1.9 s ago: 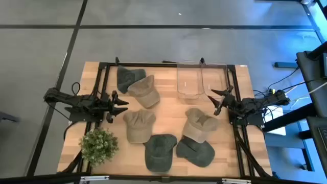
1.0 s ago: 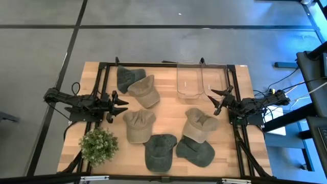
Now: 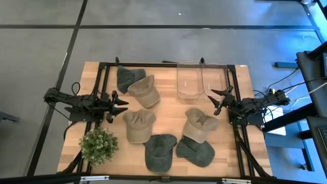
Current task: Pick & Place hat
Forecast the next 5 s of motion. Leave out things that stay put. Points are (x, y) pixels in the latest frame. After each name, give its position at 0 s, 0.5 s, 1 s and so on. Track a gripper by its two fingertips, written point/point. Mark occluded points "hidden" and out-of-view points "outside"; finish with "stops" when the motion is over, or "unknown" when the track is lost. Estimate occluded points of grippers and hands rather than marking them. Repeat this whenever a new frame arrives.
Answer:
robot's left gripper: (129, 104)/(128, 108) (129, 104)/(128, 108) (129, 104)/(128, 108) (129, 104)/(128, 108) (126, 94)/(126, 98) (122, 87)/(122, 91) (122, 87)/(122, 90) (122, 87)/(122, 90) (124, 89)/(124, 92) stops
robot's right gripper: (208, 95)/(211, 90) (208, 95)/(211, 90) (208, 95)/(211, 90) (209, 96)/(210, 92) (210, 93)/(211, 89) (214, 90)/(215, 84) (202, 98)/(207, 91) (202, 114)/(209, 109) (202, 116)/(208, 111) (202, 119)/(207, 114) (204, 118)/(209, 114)

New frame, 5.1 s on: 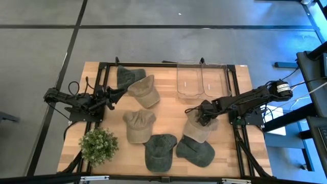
tan baseball cap: (200, 125) (200, 124) (201, 109) (202, 93) (207, 78) (214, 67) (214, 67) (215, 70) stops
dark green baseball cap: (195, 150) (195, 150) (196, 147) (197, 145) stops
robot's right gripper: (205, 118)/(209, 114) (205, 116)/(206, 116) (204, 112)/(204, 112) (206, 95)/(206, 95) (214, 65)/(214, 65) (225, 60)/(225, 60) (221, 62)/(222, 62) (221, 62)/(222, 61) (220, 60)/(224, 57) (214, 59)/(220, 53) (192, 101)/(192, 94)

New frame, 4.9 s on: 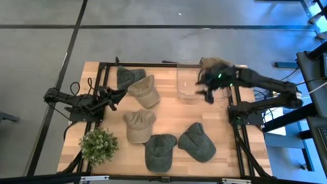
dark green baseball cap: (197, 143) (197, 143) (197, 143) (195, 140) (192, 132) (189, 124) (192, 77) (195, 61) (193, 62) (191, 65) (190, 66)
robot's right gripper: (195, 94)/(195, 86) (190, 125)/(189, 118) (189, 134)/(187, 127) (188, 133)/(187, 129) (189, 131)/(189, 130) (190, 109)/(190, 109) (201, 60)/(201, 60) (201, 49)/(201, 49) (196, 53)/(196, 53) (194, 56)/(194, 56) (192, 58)/(192, 58)

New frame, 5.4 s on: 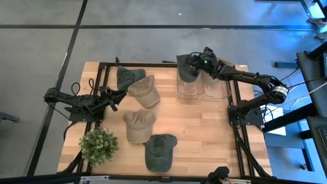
robot's left gripper: (125, 91)/(127, 93) (125, 91)/(127, 93) (126, 92)/(127, 95) (128, 97)/(127, 99) (134, 104)/(134, 106) (150, 128)/(150, 128) (155, 138)/(155, 140) (156, 141)/(156, 147) (151, 139)/(151, 145) (144, 147)/(145, 150) (145, 145)/(147, 147)
robot's right gripper: (193, 58)/(194, 56) (194, 48)/(199, 44) (185, 60)/(188, 54) (179, 102)/(179, 96) (181, 108)/(182, 102) (186, 110)/(187, 104) stops

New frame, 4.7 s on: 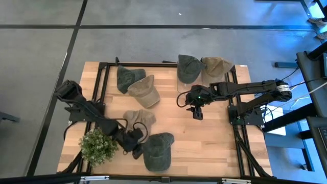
dark green baseball cap: (157, 151) (157, 151) (156, 150) (158, 149) (160, 147) (163, 142) (167, 134) (170, 127) (170, 126) (170, 125) (176, 109)
tan baseball cap: (139, 126) (139, 126) (140, 124) (143, 124) (147, 123) (151, 122) (156, 120) (159, 119) stops
robot's left gripper: (142, 149)/(144, 151) (144, 146)/(147, 147) (143, 145)/(148, 148) (144, 143)/(147, 145) (147, 141)/(147, 141) (161, 133)/(161, 133) (165, 124)/(165, 124) (165, 123)/(165, 123) (165, 119)/(165, 119) (164, 120)/(164, 120) (164, 119)/(164, 122)
robot's right gripper: (187, 110)/(187, 104) (187, 110)/(187, 104) (186, 110)/(186, 104) (186, 110)/(186, 104) (186, 110)/(186, 104) (184, 116)/(184, 111) (182, 116)/(181, 111) (181, 115)/(180, 110) (182, 118)/(182, 112) (181, 116)/(180, 113) (181, 115)/(180, 114)

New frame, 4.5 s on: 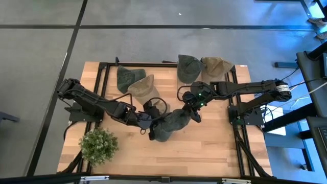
dark green baseball cap: (170, 125) (176, 109) (182, 94) (187, 82) (189, 76) (190, 71) stops
robot's left gripper: (164, 120)/(164, 120) (164, 119)/(164, 122) (151, 106)/(153, 111) (144, 96)/(146, 101) (137, 96)/(139, 100) (139, 98)/(140, 102) (139, 96)/(140, 100) (139, 96)/(140, 100) (146, 100)/(147, 104) (149, 110)/(151, 114) (148, 119)/(149, 123)
robot's right gripper: (181, 116)/(180, 113) (181, 115)/(180, 114) (183, 109)/(183, 109) (194, 75)/(194, 74) (196, 71)/(197, 70) (197, 68)/(197, 67) (194, 67)/(194, 65) (194, 65)/(196, 60) (193, 55)/(199, 47) (184, 74)/(188, 66) (182, 80)/(185, 72)

